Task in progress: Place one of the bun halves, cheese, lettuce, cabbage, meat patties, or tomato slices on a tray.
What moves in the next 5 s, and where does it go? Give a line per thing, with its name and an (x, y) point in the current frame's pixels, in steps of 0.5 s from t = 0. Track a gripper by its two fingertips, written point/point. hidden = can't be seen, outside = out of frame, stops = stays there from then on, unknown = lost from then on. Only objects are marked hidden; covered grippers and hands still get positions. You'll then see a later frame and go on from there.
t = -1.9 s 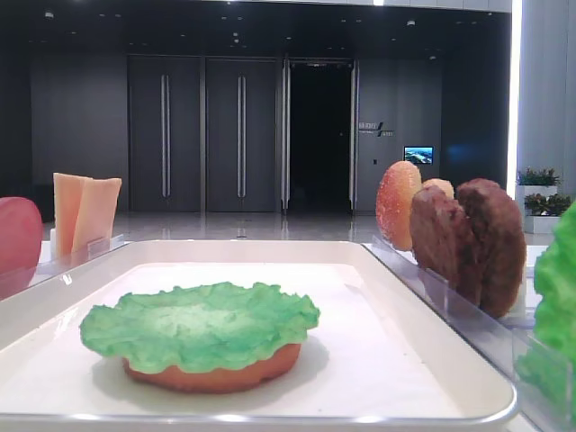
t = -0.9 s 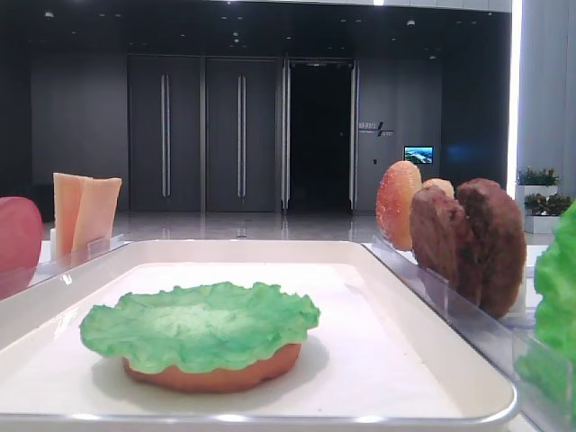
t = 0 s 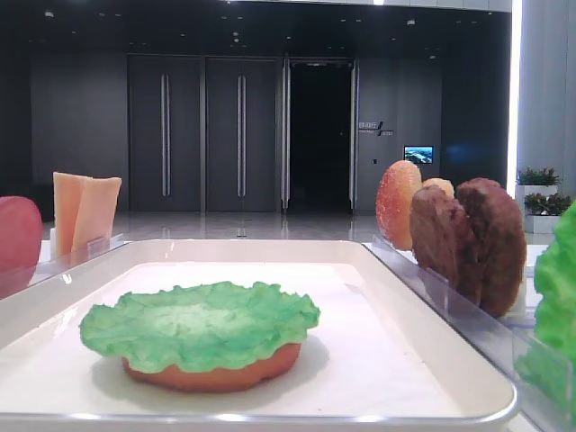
black robot gripper: outside outside outside outside (39, 141)/(0, 146) (62, 156)/(0, 159) (81, 180)/(6, 183) (73, 195)/(1, 196) (59, 229)/(0, 225) (20, 229)/(0, 226) (3, 227)/(0, 224)

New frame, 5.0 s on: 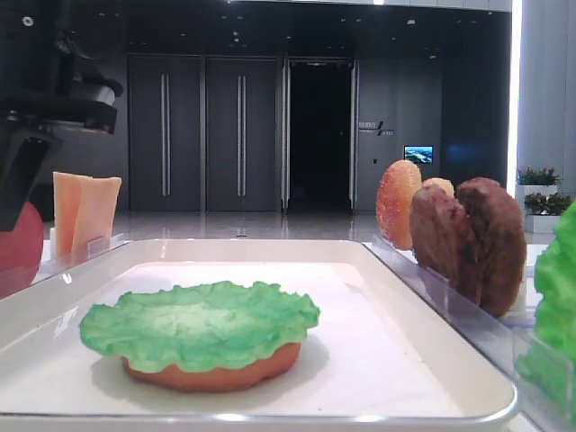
red tomato slice: (5, 248) (18, 220) (44, 180) (90, 147) (158, 169) (207, 199) (226, 219) (238, 236) (246, 251) (242, 256) (231, 265)
black robot gripper: (2, 229)/(0, 226) (17, 198)/(2, 196) (43, 153)/(28, 153) (91, 118)/(73, 123) (154, 137)/(135, 144) (197, 163)/(178, 174) (215, 182)/(194, 195) (226, 199)/(205, 214) (236, 212)/(210, 230) (244, 212)/(200, 242) (248, 213)/(174, 258)

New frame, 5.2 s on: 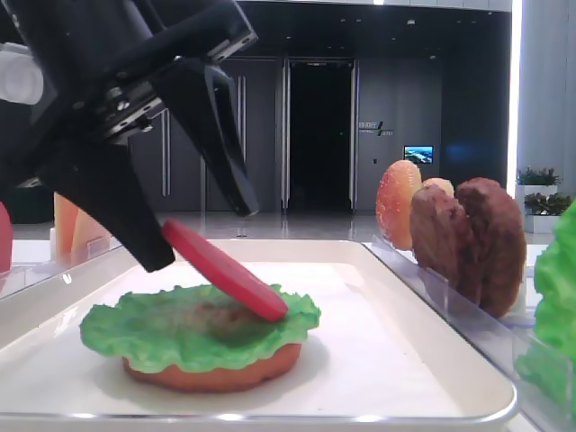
red tomato slice: (225, 270) (203, 311) stops
black robot gripper: (248, 213)/(160, 266) (195, 195)/(102, 242) (157, 160)/(66, 196) (124, 128)/(41, 151) (92, 96)/(16, 106) (23, 106)/(2, 114) outside outside outside outside outside

